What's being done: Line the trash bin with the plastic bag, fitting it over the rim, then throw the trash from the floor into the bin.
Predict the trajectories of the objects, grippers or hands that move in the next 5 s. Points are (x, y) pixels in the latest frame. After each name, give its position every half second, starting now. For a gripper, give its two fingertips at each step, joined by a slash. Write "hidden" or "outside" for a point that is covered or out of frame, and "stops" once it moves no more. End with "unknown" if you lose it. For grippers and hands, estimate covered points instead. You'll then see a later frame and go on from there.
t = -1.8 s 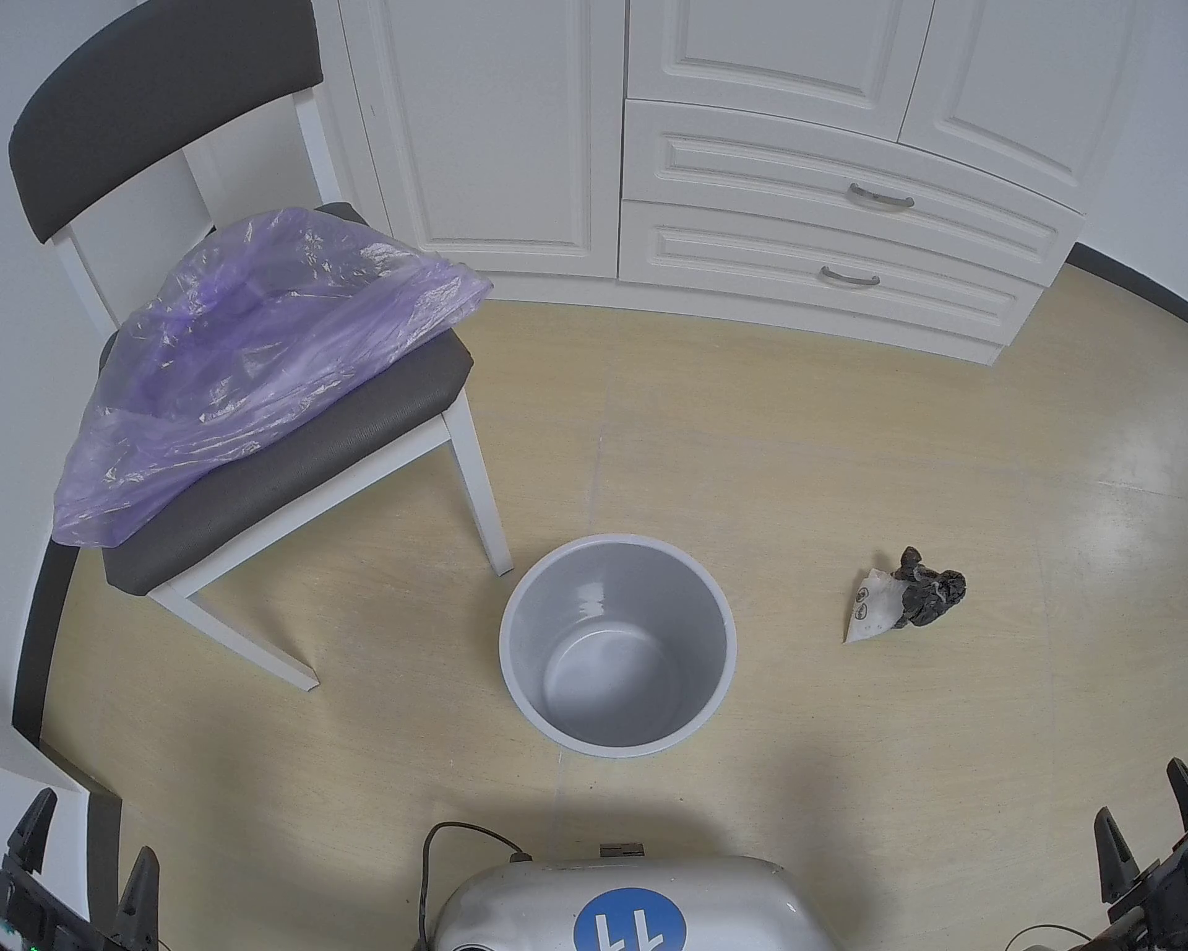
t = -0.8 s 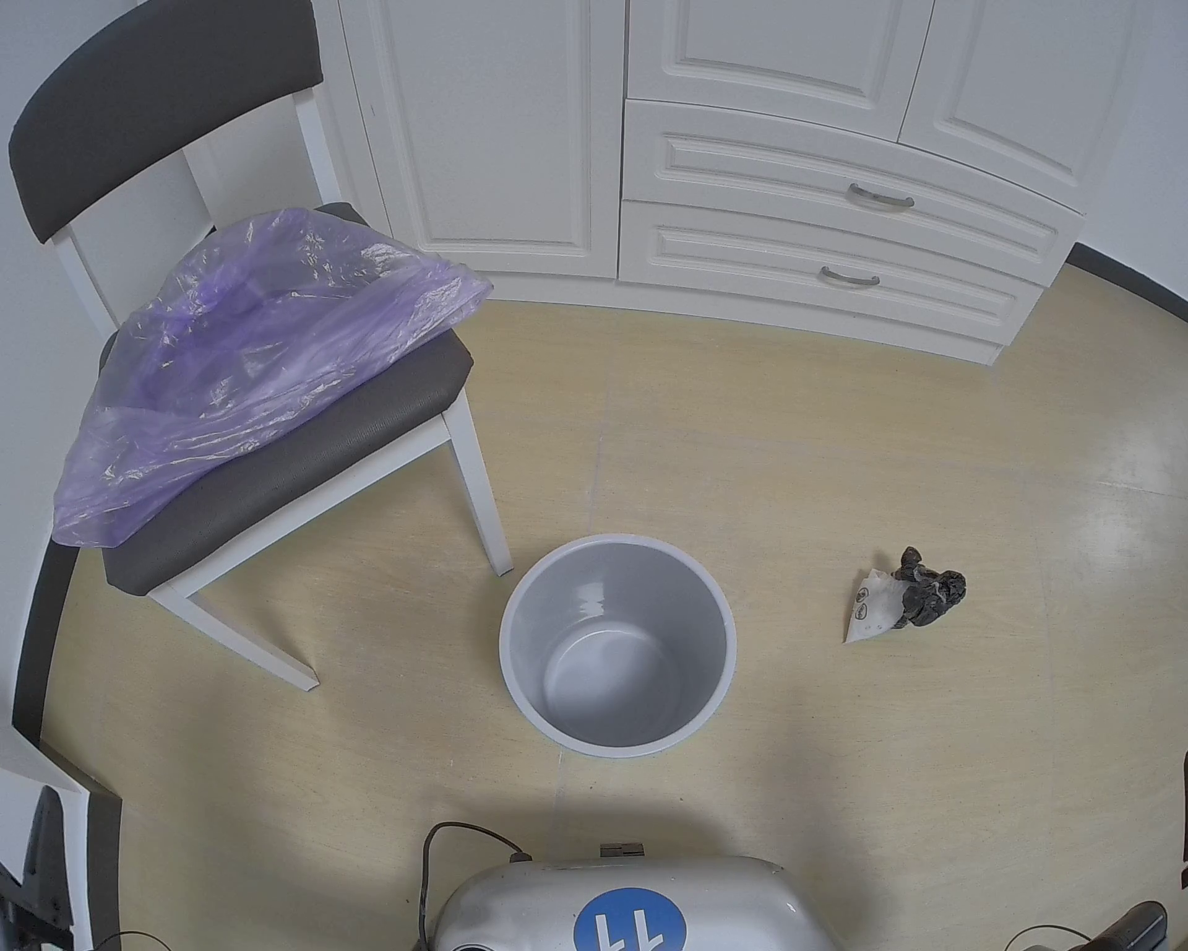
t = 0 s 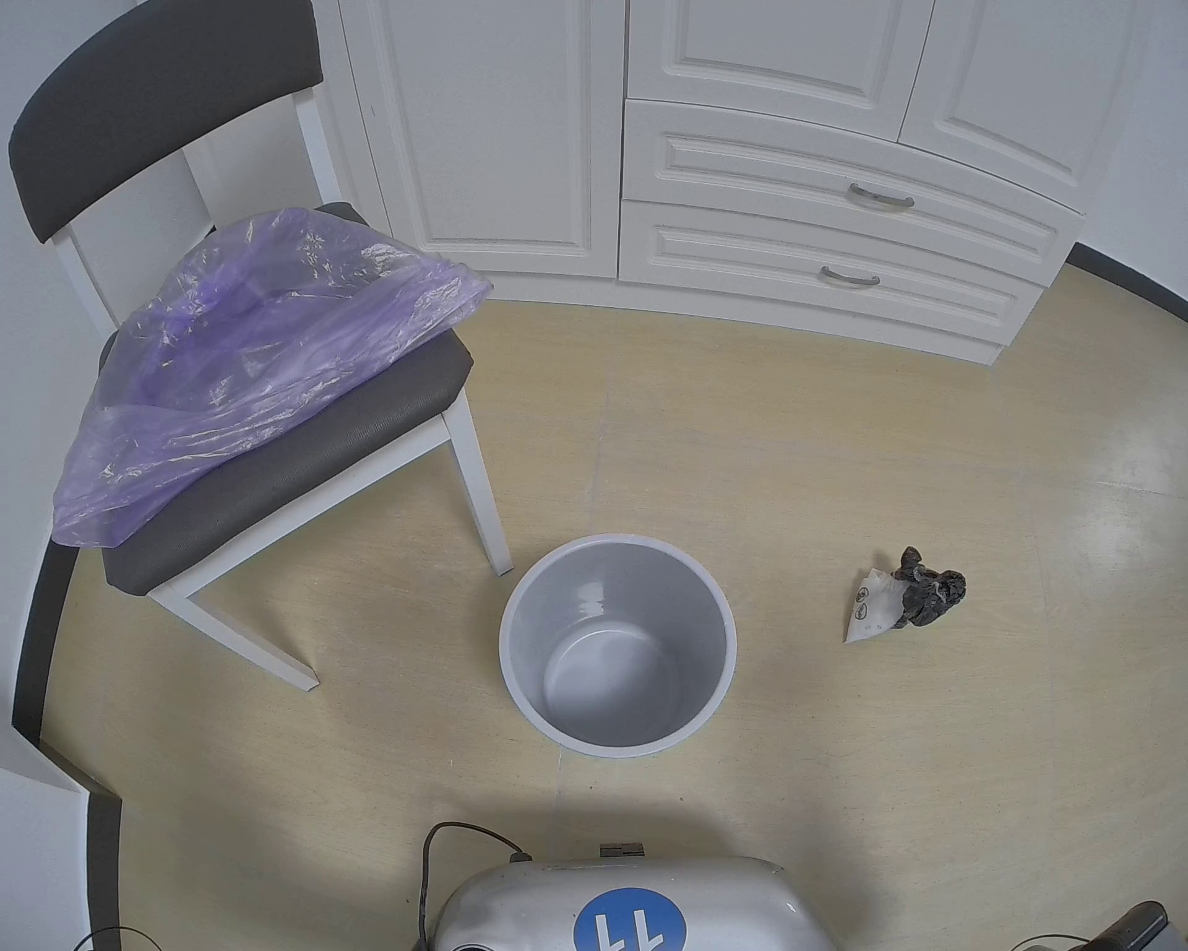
robot's left gripper: outside outside outside/(48, 494) outside/(84, 533) (2, 501)/(77, 552) (17, 490)/(88, 532) (19, 472)/(90, 506) (20, 457)/(92, 484) stops
robot's right gripper: outside outside outside (1172, 319)/outside (1156, 329)/outside (1154, 330)/outside (1154, 327)/outside (1154, 328)/outside (1150, 331)/(1185, 387) (1147, 331)/(1177, 389) (1143, 331)/(1168, 392)

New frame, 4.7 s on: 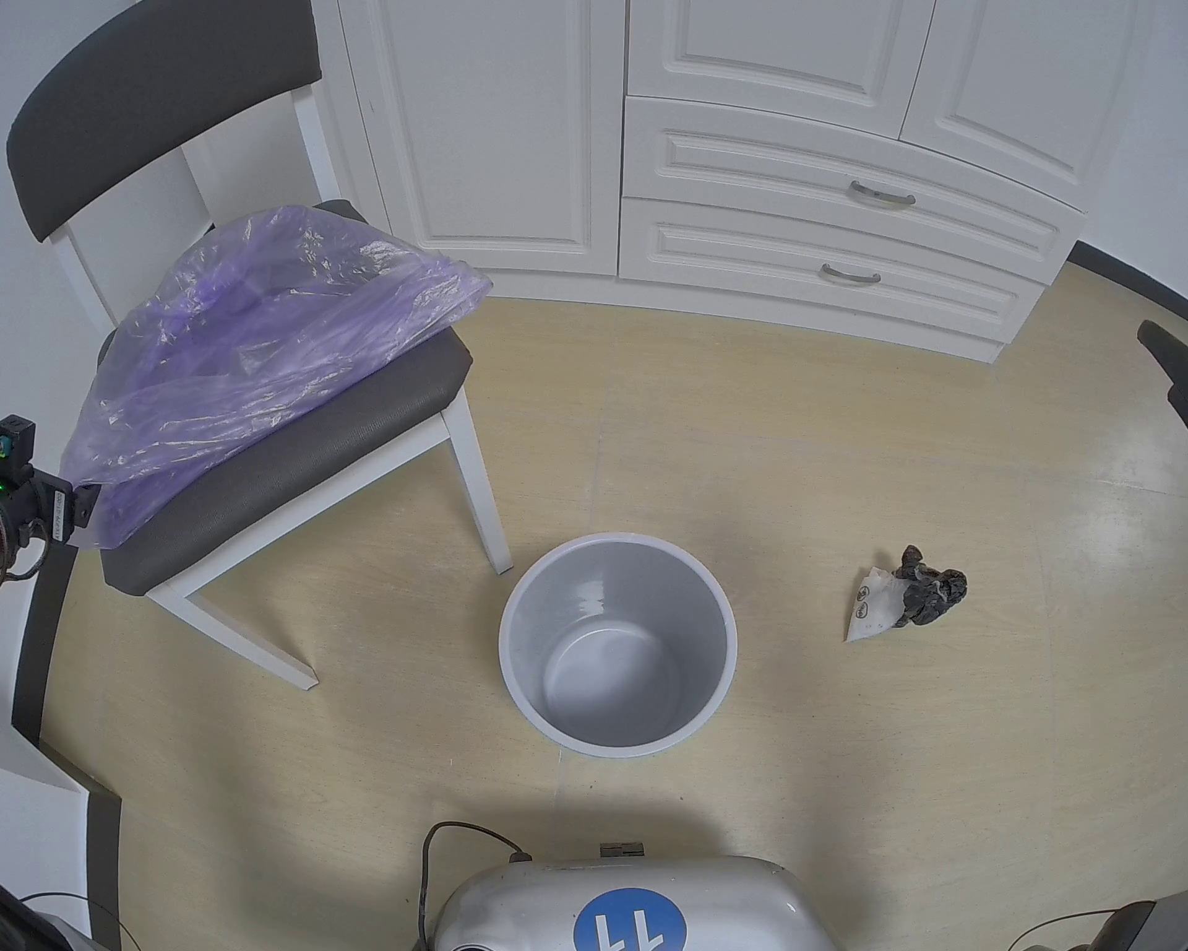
purple plastic bag: (254, 347) (254, 347) (254, 347) (248, 352) (251, 348) (267, 334) (271, 315) (234, 370) (182, 421) (163, 385) (178, 357)
robot's left gripper: (20, 455)/(92, 482) (20, 451)/(91, 478) (20, 449)/(91, 476) (41, 453)/(77, 467) (66, 440)/(70, 441) (117, 332)/(122, 333) (125, 186)/(130, 186) (67, 117)/(70, 116) (69, 76)/(73, 74) (77, 65)/(81, 63) (71, 56)/(75, 54)
robot's right gripper: (1146, 330)/(1174, 391) (1142, 330)/(1164, 392) (1140, 330)/(1158, 394) (1141, 329)/(1159, 393) (1104, 352)/(1131, 410) (1006, 439)/(1061, 473) (954, 516)/(1022, 521) (881, 620)/(964, 577) (648, 760)/(777, 685) (437, 897)/(581, 815) (308, 817)/(456, 761)

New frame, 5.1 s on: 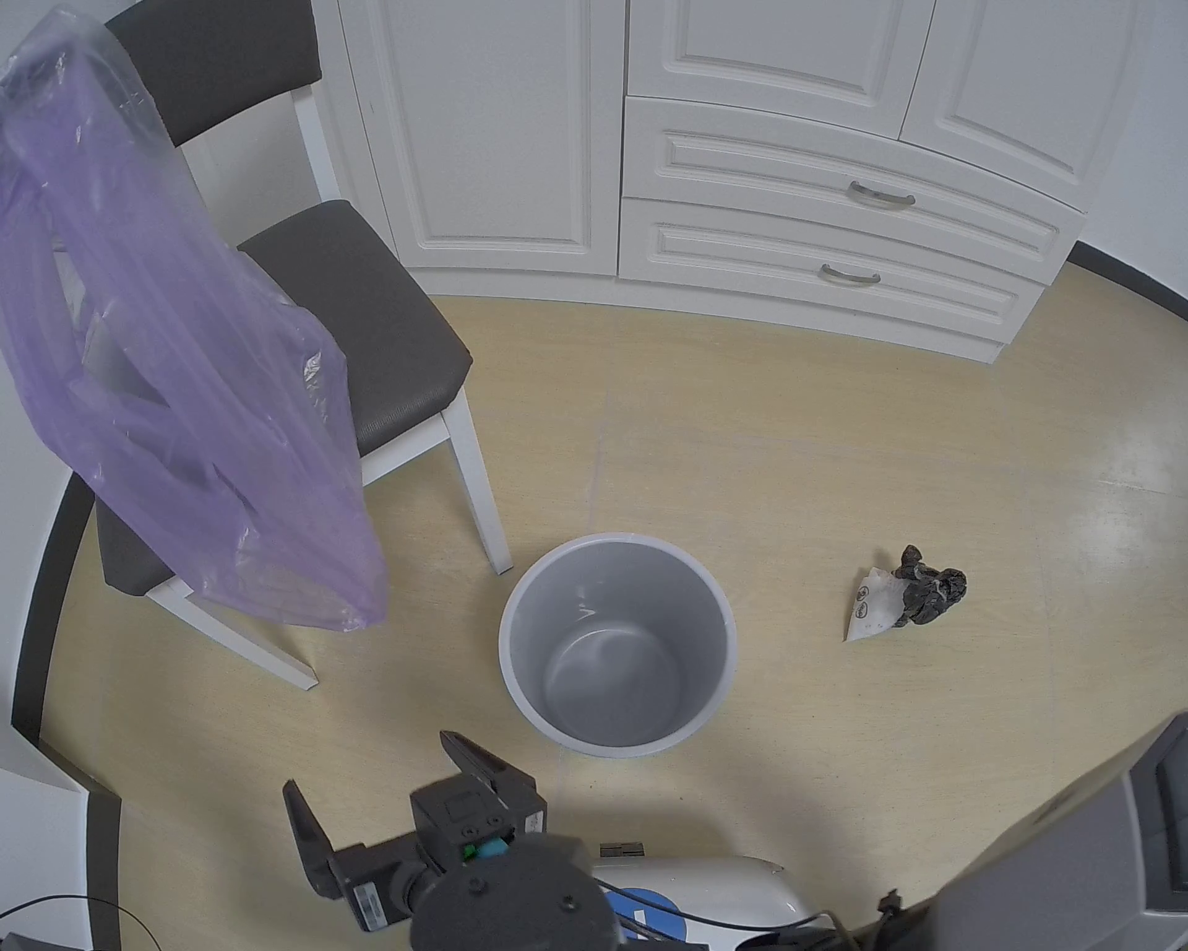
purple plastic bag: (182, 353) (208, 368) (224, 349) (238, 334) (236, 331) (229, 334) (225, 333) (236, 325) (277, 338) (391, 404) (486, 490)
robot's left gripper: (68, 55)/(72, 52) (60, 43)/(63, 41) (59, 43)/(62, 41) (64, 42)/(68, 39) (74, 43)/(77, 41) (77, 43)/(81, 41) (70, 44)/(74, 41) (69, 50)/(72, 47) (68, 72)/(71, 71) (99, 224)/(103, 225) (216, 467)/(222, 469)
robot's right gripper: (295, 788)/(443, 740) (373, 658)/(515, 638) (394, 570)/(548, 560) (354, 567)/(519, 554) (350, 550)/(524, 535) (354, 571)/(501, 554) (384, 575)/(518, 566) (432, 547)/(562, 547) (505, 523)/(512, 523) (695, 460)/(702, 460) (853, 429)/(858, 431)

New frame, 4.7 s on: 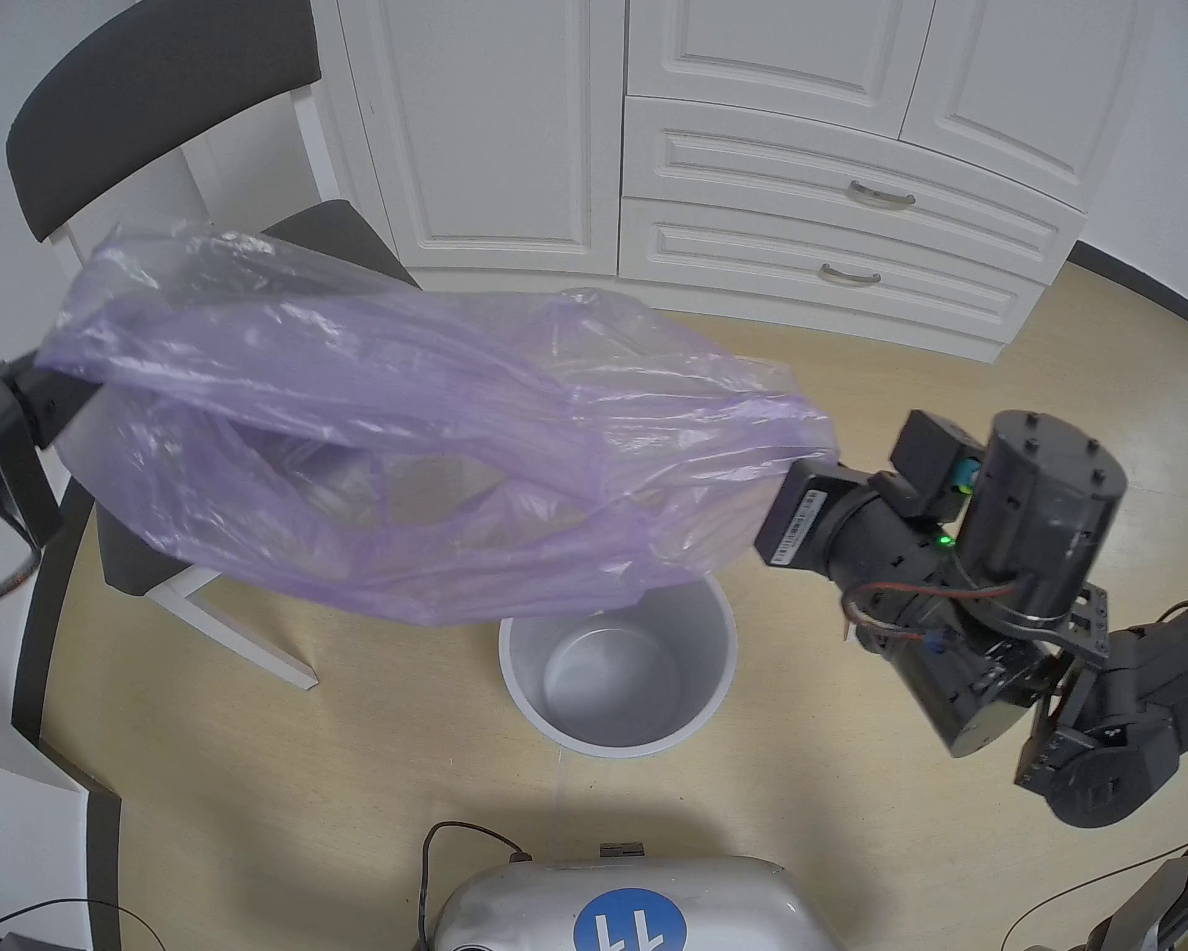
purple plastic bag: (436, 431) (519, 530) (602, 629) (630, 672) (623, 677) (611, 684) (585, 698) (558, 712) (599, 719) (621, 715) (621, 705)
robot's left gripper: (146, 339)/(151, 341) (256, 527)/(262, 529) (343, 622)/(349, 624) (328, 653)/(333, 656) (288, 646)/(294, 648) (290, 651)/(296, 654) (291, 653)/(297, 656) (321, 657)/(327, 661) (449, 652)/(455, 655) (556, 643)/(562, 645) (592, 650)/(598, 651)
robot's right gripper: (795, 441)/(801, 443) (875, 440)/(880, 442) (923, 533)/(928, 533) (928, 607)/(933, 605) (947, 651)/(952, 648) (932, 653)/(937, 650) (803, 686)/(808, 684) (810, 682)/(815, 680) (833, 705)/(838, 702) (784, 656)/(789, 654) (764, 680)/(769, 678)

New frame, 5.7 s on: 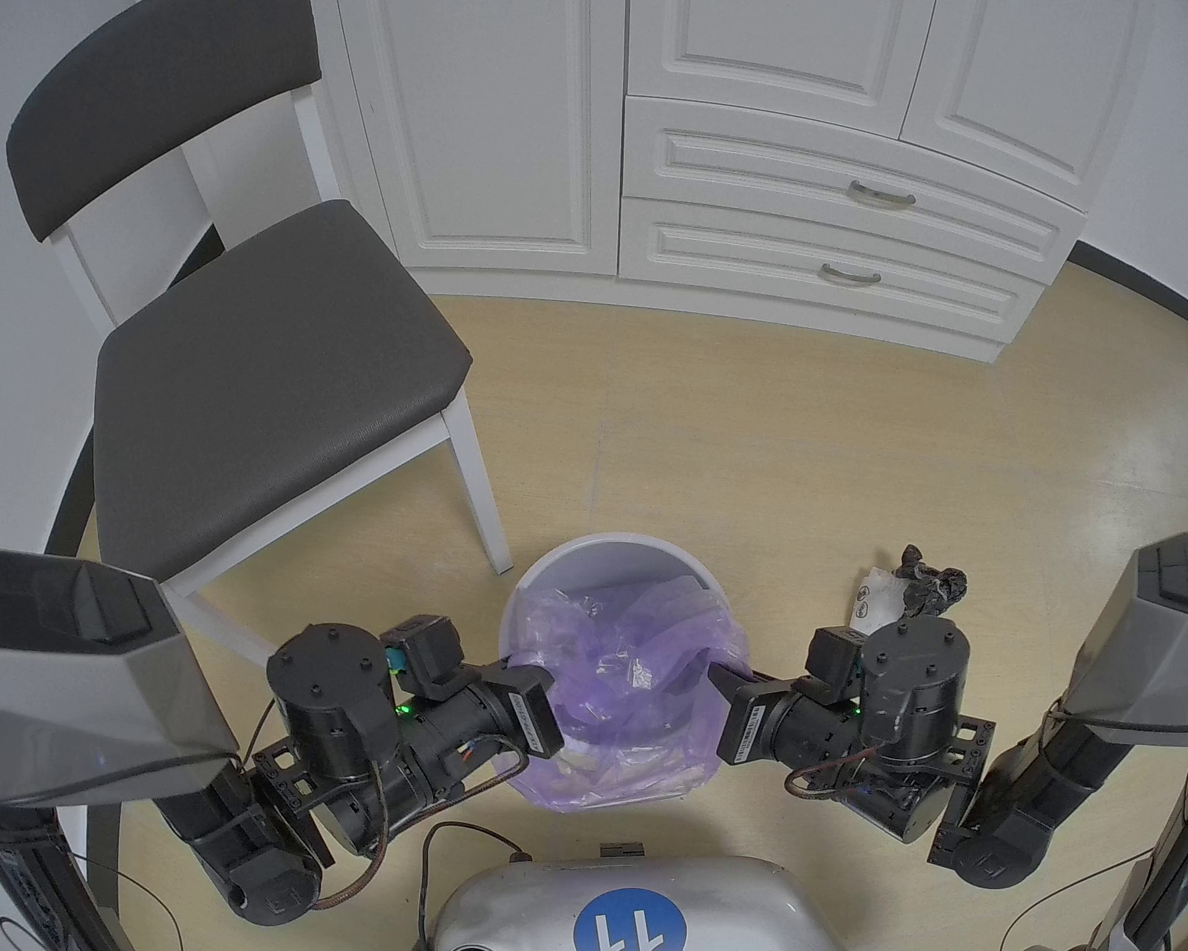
purple plastic bag: (620, 691) (621, 687) (622, 683) (626, 671) (632, 668) (623, 688) (614, 701) (613, 703) (618, 696) stops
robot's left gripper: (562, 642)/(568, 643) (562, 646)/(567, 647) (550, 609)/(555, 608) (507, 552)/(511, 550) (525, 578)/(529, 576) (471, 631)/(476, 631) (425, 688)/(430, 689) (449, 654)/(454, 655) (453, 654)/(457, 655) (452, 643)/(457, 643) (453, 643)/(458, 644)
robot's right gripper: (714, 668)/(719, 668) (709, 678)/(713, 678) (722, 657)/(726, 657) (769, 620)/(773, 621) (796, 611)/(800, 612) (808, 646)/(812, 646) (825, 697)/(829, 695) (795, 690)/(799, 689) (801, 653)/(805, 653) (801, 648)/(805, 648) (772, 665)/(850, 654)

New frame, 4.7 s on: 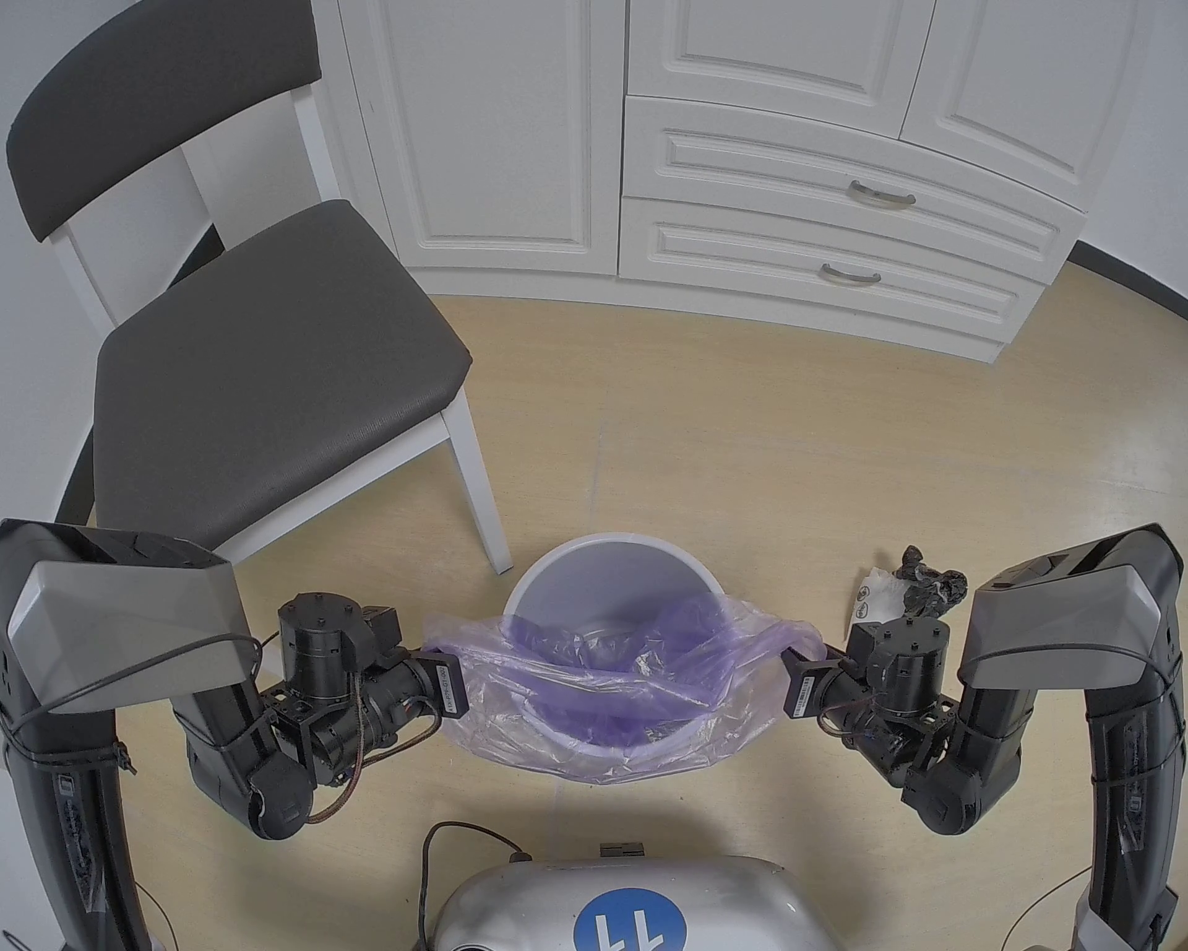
purple plastic bag: (618, 689) (620, 689) (620, 689) (620, 689) (620, 689) (620, 689) (620, 689) (620, 689) (618, 688) (613, 676) (598, 632)
robot's left gripper: (453, 644)/(457, 645) (452, 641)/(457, 642) (451, 641)/(456, 641) (452, 643)/(457, 643) (450, 644)/(460, 645) (413, 639)/(498, 646) (412, 635)/(499, 643) (416, 633)/(504, 642) (414, 629)/(502, 638) (413, 620)/(502, 630) (415, 614)/(506, 625)
robot's right gripper: (789, 650)/(818, 648) (788, 683)/(861, 663) (840, 702)/(904, 671) (863, 680)/(937, 638) (773, 674)/(873, 617) (624, 753)/(722, 668) (576, 737)/(663, 659) (585, 715)/(665, 646) (615, 671)/(619, 667) (611, 599)/(615, 596) (621, 473)/(626, 471)

